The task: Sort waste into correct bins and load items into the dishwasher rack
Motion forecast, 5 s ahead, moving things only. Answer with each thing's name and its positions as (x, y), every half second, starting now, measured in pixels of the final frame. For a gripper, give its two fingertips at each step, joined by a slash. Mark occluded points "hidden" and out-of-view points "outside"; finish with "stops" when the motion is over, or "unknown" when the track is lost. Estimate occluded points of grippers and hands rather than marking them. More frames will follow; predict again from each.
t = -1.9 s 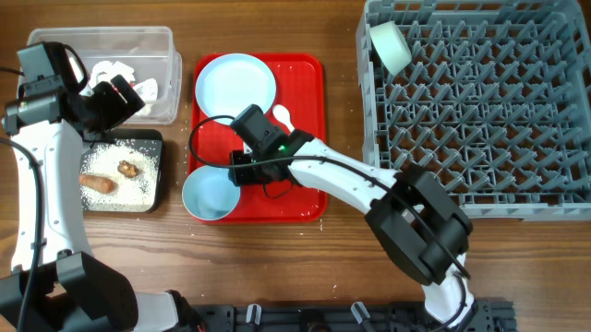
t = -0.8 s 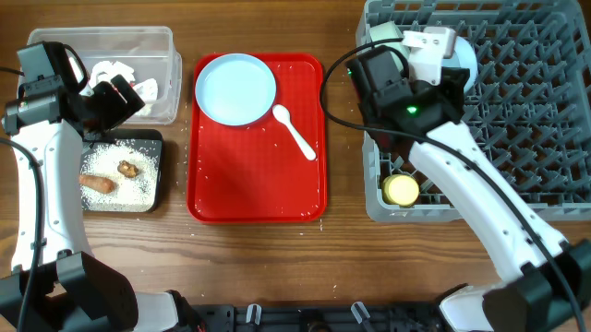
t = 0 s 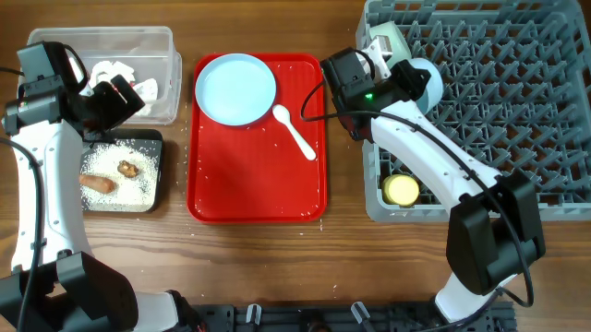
light blue bowl: (419, 87) (412, 95) (404, 103) (393, 124) (393, 124) (393, 124) (393, 124) hidden hidden (393, 124) (393, 124)
light blue plate: (235, 89) (235, 89) (235, 89) (235, 89) (235, 89) (235, 89) (235, 89) (240, 74) (245, 59) hidden (452, 50)
robot's right gripper: (427, 74)/(427, 74) (429, 77)/(429, 76) (390, 90)/(407, 71) (312, 102)/(349, 74) (240, 108)/(283, 103) (253, 74)/(296, 74) (261, 99)/(274, 100) (270, 102)/(270, 102) (336, 13)/(337, 13) outside (488, 26)/(488, 26)

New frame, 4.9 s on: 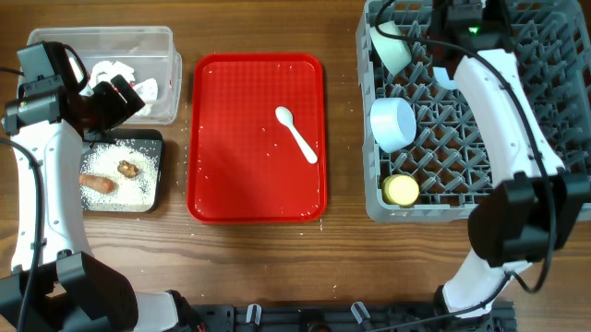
light blue plate: (454, 48) (443, 56) stops
white plastic spoon: (296, 135) (296, 135) (296, 135) (296, 135) (296, 135) (278, 149) (273, 153) (273, 155) (272, 157) hidden hidden
robot's right gripper: (498, 19)/(498, 19) (457, 42)/(502, 21) (365, 61)/(410, 34) (273, 99)/(300, 99) (282, 115)/(298, 119) (274, 121)/(274, 121) (257, 120)/(268, 115) (255, 145)/(266, 132) (250, 156)/(259, 154) (246, 172)/(255, 170) (245, 176)/(254, 174)

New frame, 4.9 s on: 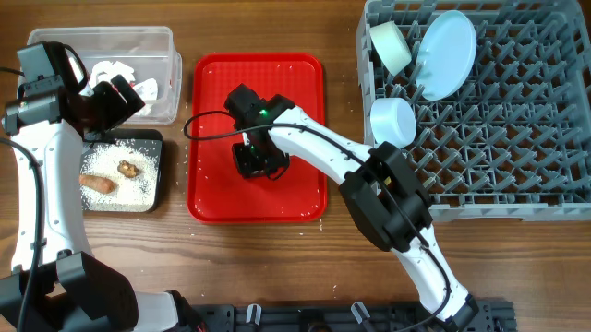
white plastic spoon: hidden hidden (275, 155) (275, 155) (275, 155) (272, 154) (319, 112) (452, 113) (464, 127) (455, 141) (449, 152)
robot's right gripper: (245, 176)/(254, 175) (239, 151)/(247, 150) (244, 123)/(263, 120) (262, 129)/(278, 123) (260, 134)/(273, 131) (263, 132)/(263, 132) (299, 93)/(299, 93) (509, 92)/(509, 92) (483, 110)/(494, 136) (422, 74)/(454, 105) (337, 113)/(378, 121)

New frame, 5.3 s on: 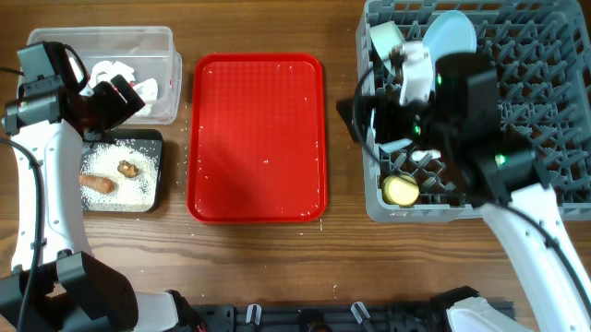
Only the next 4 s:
robot's left gripper: (100, 129)/(138, 100) (100, 129)/(138, 100) (100, 129)/(138, 100) (100, 129)/(138, 100) (116, 98)/(159, 76) (143, 161)/(188, 153) (142, 174)/(188, 169) stops
robot's right gripper: (339, 106)/(382, 96) (382, 173)/(426, 154) (394, 179)/(440, 166) stops

